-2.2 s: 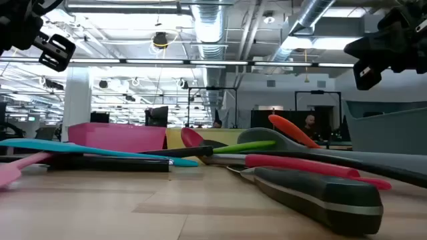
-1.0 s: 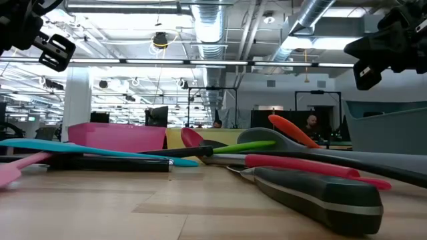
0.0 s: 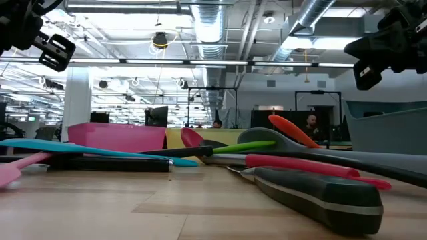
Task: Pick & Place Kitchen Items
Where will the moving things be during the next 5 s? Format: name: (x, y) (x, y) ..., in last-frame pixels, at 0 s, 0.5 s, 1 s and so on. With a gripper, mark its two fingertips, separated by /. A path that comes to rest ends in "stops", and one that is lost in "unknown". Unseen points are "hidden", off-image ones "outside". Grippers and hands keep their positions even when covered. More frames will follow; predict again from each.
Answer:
orange spatula: (302, 136) (302, 136) (302, 136) (302, 136) (302, 136) (301, 140) (300, 146) (301, 145) (301, 145) (296, 114) (260, 80)
green spatula: (225, 149) (225, 149) (225, 149) (225, 149) (225, 149) (218, 150) (208, 152) stops
robot's left gripper: (23, 1)/outside (23, 1)/outside (23, 1)/outside (22, 0)/outside outside outside outside outside outside stops
robot's right gripper: (344, 49)/(344, 49) (344, 46)/(344, 46) outside (321, 29)/(307, 37) (322, 86)/(299, 86) (313, 143)/(290, 138) (315, 160)/(290, 156) (317, 134)/(290, 133) (332, 180)/(304, 174) (312, 155)/(309, 154) (238, 26)/(237, 27)

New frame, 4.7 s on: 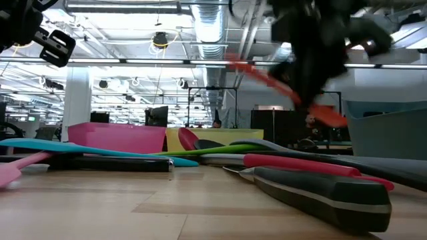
orange spatula: (292, 94) (239, 71) (217, 91) (217, 119) hidden hidden hidden hidden hidden hidden hidden
robot's left gripper: outside outside outside outside outside outside outside outside outside outside (27, 6)/(25, 5)
robot's right gripper: (295, 110)/(293, 110) (222, 32)/(222, 33) (219, 101)/(219, 101) (226, 135)/(226, 135) (230, 136)/(232, 135) (236, 98)/(241, 97) (258, 82)/(260, 86) (274, 68)/(274, 78) (286, 121)/(283, 124) (291, 143)/(290, 146) (297, 171)/(298, 169)

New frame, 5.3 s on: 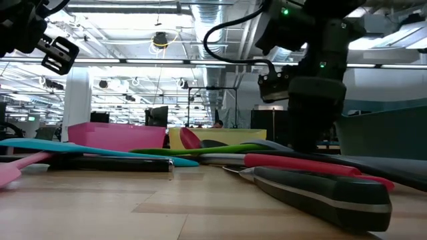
gray spoon: (330, 159) (326, 157) (304, 42) (378, 51) (400, 93) (394, 105) (385, 110) (380, 115) hidden hidden hidden
blue-gray plastic bin: (382, 132) (380, 133) (380, 133) (380, 133) (380, 133) (376, 133) (372, 134) (370, 130) (368, 122) (367, 126) (365, 129)
robot's left gripper: (27, 7)/(26, 6) (28, 7)/(26, 6) (28, 5)/(26, 4) (28, 4)/(26, 3) (28, 4)/(26, 3) (28, 3)/(26, 2) (28, 1)/outside outside outside outside outside
robot's right gripper: (298, 172)/(300, 171) (291, 165)/(292, 165) (256, 43)/(258, 46) (379, 60)/(381, 61) outside (401, 110)/(404, 112) (399, 115)/(402, 117) (398, 133)/(399, 133) (378, 138)/(380, 139) (385, 139)/(388, 140) (381, 134)/(390, 138)

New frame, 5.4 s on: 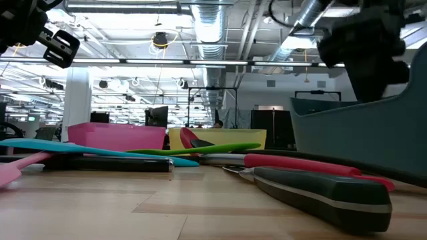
blue-gray plastic bin: (364, 132) (364, 132) (370, 133) (393, 132) stops
robot's left gripper: outside outside outside outside outside outside (36, 8)/(35, 7) (37, 6)/(35, 5) (37, 3)/(35, 1) stops
robot's right gripper: (357, 101)/(366, 111) (275, 86)/(276, 86) (292, 108)/(292, 108) (344, 98)/(344, 98) (289, 55)/(289, 55) (219, 50)/(222, 54) (205, 101)/(211, 106) (215, 135)/(218, 135) (220, 149)/(221, 147) (227, 152)/(227, 151) (226, 149)/(226, 149)

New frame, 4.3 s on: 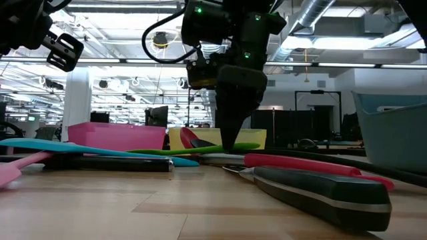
robot's right gripper: (224, 150)/(224, 149) (227, 152)/(227, 151) (224, 142)/(224, 142) (220, 137)/(220, 137) (203, 133)/(205, 135) (212, 156)/(212, 155) (216, 155)/(216, 155) (216, 146)/(216, 146) (216, 135)/(216, 135) (164, 102)/(165, 105) (177, 147)/(177, 146)

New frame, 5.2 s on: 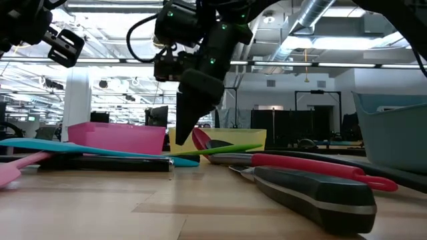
green spatula: (202, 151) (202, 151) (199, 146) (191, 113) (193, 54) (208, 80) (224, 116) hidden hidden hidden hidden
black-handled knife: (310, 195) (322, 196) stops
red-handled metal utensil: (289, 165) (262, 161) stops
robot's right gripper: (177, 143)/(178, 141) (178, 163)/(179, 160) (184, 165)/(184, 165) (173, 114)/(174, 115) (184, 56)/(184, 57) (198, 73)/(199, 73) (207, 123)/(208, 123) (217, 138)/(218, 138) (218, 135)/(221, 134) (238, 77)/(242, 81) (234, 33)/(240, 40)

